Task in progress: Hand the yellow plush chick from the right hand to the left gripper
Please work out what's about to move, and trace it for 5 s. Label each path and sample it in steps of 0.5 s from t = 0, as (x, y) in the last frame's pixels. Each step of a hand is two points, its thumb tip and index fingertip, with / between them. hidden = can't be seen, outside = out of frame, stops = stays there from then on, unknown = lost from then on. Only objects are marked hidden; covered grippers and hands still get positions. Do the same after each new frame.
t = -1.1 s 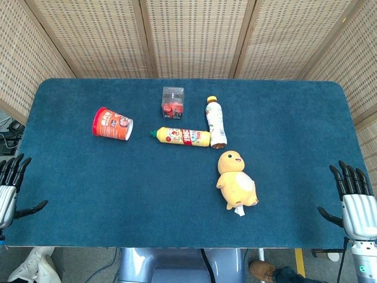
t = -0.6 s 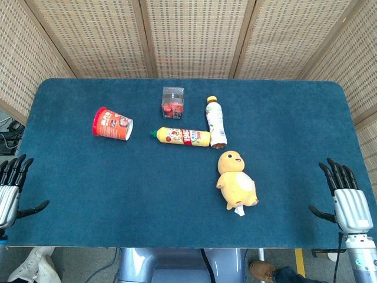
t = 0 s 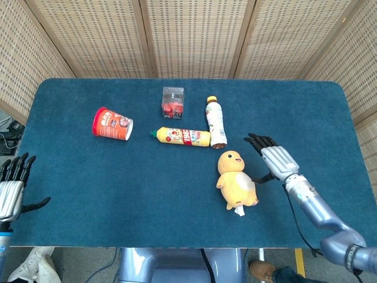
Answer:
yellow plush chick: (236, 181) (236, 181) (236, 182) (232, 178) (204, 168) (166, 162) (154, 158) (157, 157) (161, 158) stops
left robot hand: (51, 198)/(35, 156) (50, 196)/(35, 155) (50, 196)/(36, 155) (53, 196)/(39, 156) (67, 194)/(59, 151) (94, 184)/(94, 142) (125, 172)/(129, 145) (145, 170)/(151, 150) (155, 175)/(159, 151) (159, 176)/(162, 151) (160, 172)/(162, 148)
right robot hand: (251, 179)/(244, 139) (229, 173)/(220, 143) (228, 171)/(223, 150) (227, 164)/(224, 149) (200, 157)/(194, 140) (160, 155)/(149, 138) (149, 151)/(138, 134) (149, 148)/(138, 132) (150, 148)/(140, 132) (153, 148)/(141, 128) (156, 146)/(140, 120)

